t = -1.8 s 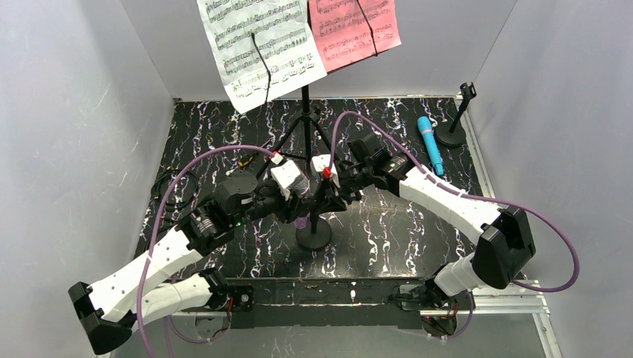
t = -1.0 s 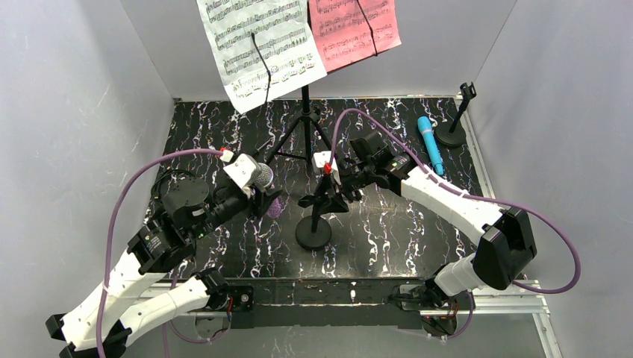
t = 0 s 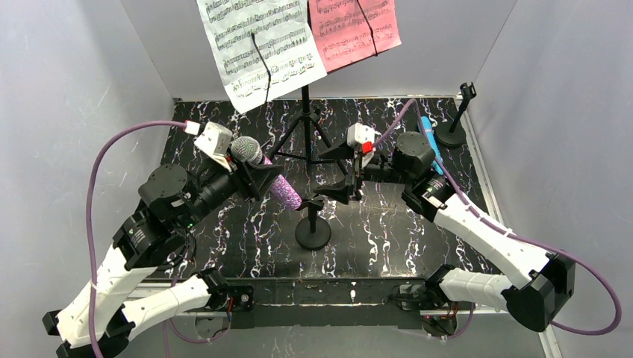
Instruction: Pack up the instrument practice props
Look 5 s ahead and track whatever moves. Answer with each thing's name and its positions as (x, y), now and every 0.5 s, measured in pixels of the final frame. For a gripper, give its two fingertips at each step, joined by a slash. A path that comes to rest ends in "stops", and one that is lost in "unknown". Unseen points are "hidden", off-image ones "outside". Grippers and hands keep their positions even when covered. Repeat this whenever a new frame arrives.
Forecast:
purple glitter microphone: (267, 174) (290, 168) (299, 172) (313, 176) (354, 163) (390, 152) (407, 152) (412, 147) (414, 147) (415, 146) (419, 145)
robot's left gripper: (272, 157)/(283, 164) (293, 154)/(303, 160) (300, 158)/(309, 163) (269, 162)/(290, 174) (241, 181)/(271, 191) (228, 195)/(260, 199) (222, 191)/(255, 196) stops
robot's right gripper: (313, 189)/(317, 157) (298, 199)/(302, 170) (293, 194)/(296, 179) (309, 197)/(315, 184) (350, 179)/(360, 170) (386, 164)/(398, 159) (406, 163)/(418, 159) (411, 154)/(422, 150) (415, 151)/(425, 147) stops

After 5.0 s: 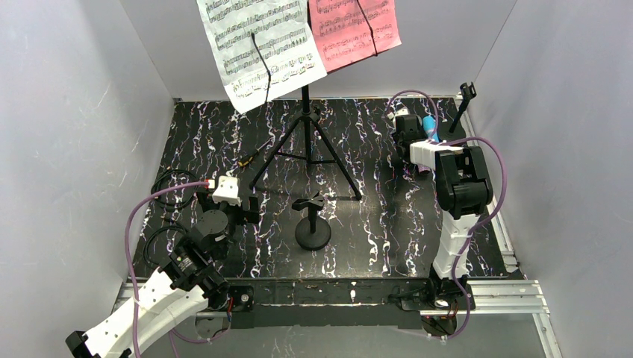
black round-base microphone stand: (313, 223) (313, 223) (313, 223) (313, 223) (313, 223) (313, 223) (313, 223) (313, 223) (315, 223) (323, 221) (336, 214)
robot's left gripper: (222, 189)/(255, 194) (222, 189)/(255, 194) (222, 189)/(255, 194) (222, 189)/(256, 194) (225, 191)/(258, 197) (219, 192)/(252, 198) (224, 197)/(257, 203) (227, 199)/(259, 205) stops
robot's right gripper: (415, 151)/(427, 146) (417, 151)/(429, 145) (418, 151)/(430, 144) (413, 147)/(430, 139) (402, 142)/(428, 132) (385, 150)/(410, 141) (355, 188)/(369, 165) (317, 226)/(326, 201) (304, 215)/(315, 196) (305, 210)/(310, 202) (328, 197)/(333, 190)

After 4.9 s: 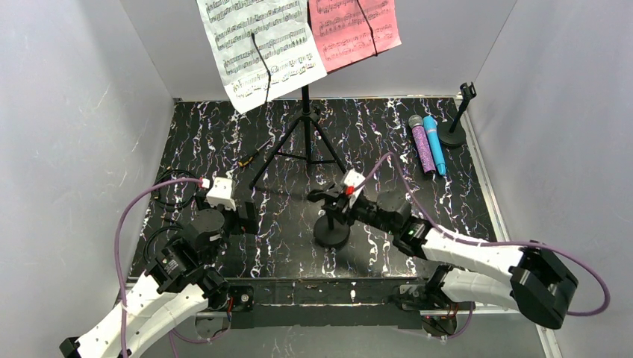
black round-base microphone stand: (330, 220) (372, 176) (433, 155) (463, 145) (472, 144) stops
robot's left gripper: (226, 202)/(258, 207) (229, 202)/(260, 208) (229, 199)/(260, 205) (229, 198)/(260, 205) (229, 198)/(260, 205) (228, 199)/(260, 205) (229, 199)/(260, 205) (229, 198)/(260, 205) (227, 193)/(259, 201) (208, 177)/(244, 181) (193, 159)/(231, 158)
robot's right gripper: (322, 204)/(327, 197) (367, 157)/(374, 152) (438, 132)/(447, 132) (477, 124)/(486, 126) (484, 126)/(492, 128) (481, 125)/(489, 128) (474, 122)/(498, 130) (485, 114)/(517, 124) (437, 116)/(469, 118) (393, 130)/(422, 126) (338, 140)/(360, 130)

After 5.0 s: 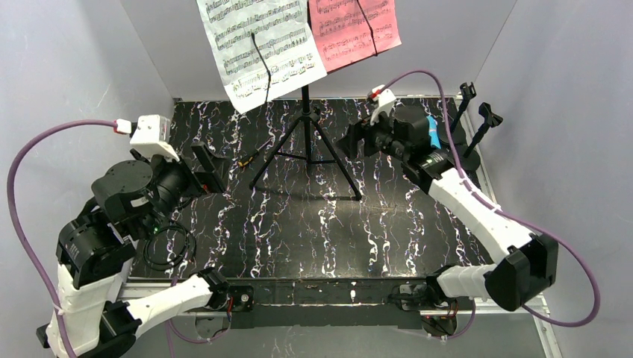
white sheet music: (261, 46) (261, 46) (261, 46) (261, 46) (262, 46) (262, 46) (262, 45) (258, 45) (227, 48) (185, 51) (167, 61)
robot's left gripper: (193, 158)/(231, 157) (193, 107)/(235, 105) (199, 74)/(233, 66) (214, 67)/(237, 61) (216, 60)/(238, 55) (226, 55)/(247, 50) (226, 55)/(242, 52) (227, 53)/(230, 53) (212, 56)/(213, 55) (166, 76)/(168, 76) (126, 95)/(128, 95)
robot's right gripper: (337, 141)/(358, 130) (323, 125)/(344, 110) (311, 108)/(328, 90) (278, 90)/(293, 75) (265, 78)/(280, 64) (261, 73)/(274, 61) (261, 67)/(269, 60) (260, 65)/(262, 63) stops

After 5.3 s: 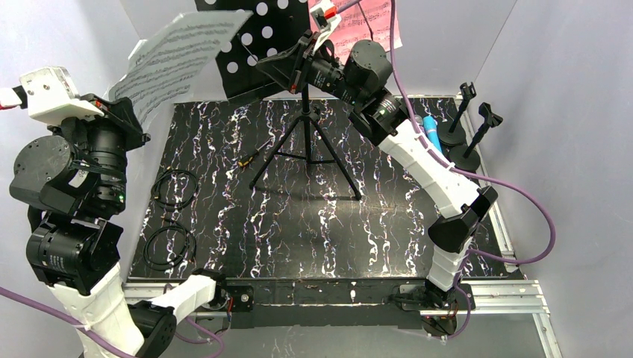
white sheet music: (173, 67) (178, 121) (200, 170) (260, 204) (277, 214) (246, 209) (219, 188) (220, 146) (213, 133) (210, 124) (216, 129)
robot's left gripper: (125, 97)/(127, 96) (115, 109)/(117, 108) (150, 142)/(151, 142) (224, 181)/(225, 181) (244, 222)/(245, 221) (224, 224)/(225, 224) (205, 183)/(206, 183) (194, 145)/(195, 145) (194, 139)/(195, 139) (190, 131)/(191, 131) (173, 130)/(191, 128)
robot's right gripper: (259, 62)/(260, 61) (255, 67)/(264, 58) (282, 99)/(302, 74) (317, 126)/(342, 98) (338, 141)/(364, 115) (349, 156)/(375, 130) (347, 168)/(370, 141) (342, 168)/(364, 141) (339, 166)/(361, 142) stops

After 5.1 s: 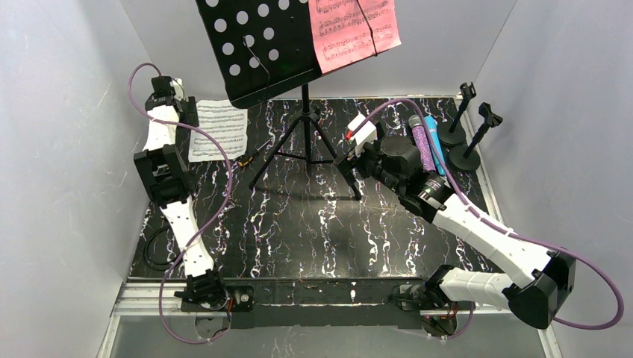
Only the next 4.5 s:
black tripod music stand: (303, 87) (303, 87) (303, 87) (303, 87) (303, 87) (303, 87) (303, 87) (309, 89) (332, 92) (340, 90)
pink sheet music: (354, 28) (354, 28) (354, 28) (354, 28) (354, 28) (354, 28) (355, 28) (361, 29) (391, 34) (399, 38)
robot's left gripper: (173, 128)/(194, 126) (222, 131)/(248, 132) (222, 144)/(247, 145) (218, 144)/(244, 145) (216, 146)/(241, 146) (214, 138)/(242, 133) (234, 176)/(263, 171) (232, 183)/(262, 179) (242, 172)/(271, 169) (249, 157)/(276, 157)
robot's right gripper: (337, 162)/(360, 139) (338, 160)/(363, 138) (339, 160)/(363, 138) (339, 160)/(363, 138) (338, 160)/(362, 138) (327, 163)/(349, 144) (319, 154)/(334, 142) (322, 144)/(325, 142) (342, 150)/(346, 149) (341, 148)/(345, 147)

